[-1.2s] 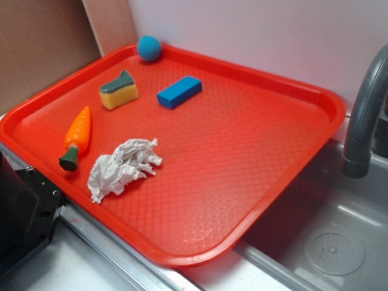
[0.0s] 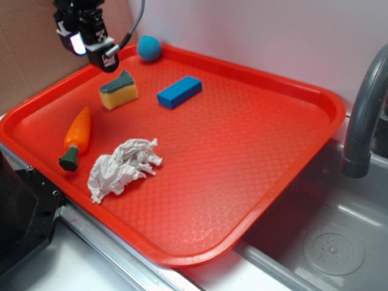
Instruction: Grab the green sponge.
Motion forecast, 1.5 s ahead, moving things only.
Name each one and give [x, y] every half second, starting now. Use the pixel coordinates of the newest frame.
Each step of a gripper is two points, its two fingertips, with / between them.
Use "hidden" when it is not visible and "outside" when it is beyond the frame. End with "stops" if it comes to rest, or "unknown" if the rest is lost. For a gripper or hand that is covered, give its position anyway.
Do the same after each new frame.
green and yellow sponge: [119, 90] [119, 90] [118, 89] [92, 59]
robot's right gripper: [85, 57]/[109, 70] [107, 86]/[130, 97] [120, 95]/[137, 103] [86, 53]/[107, 61]

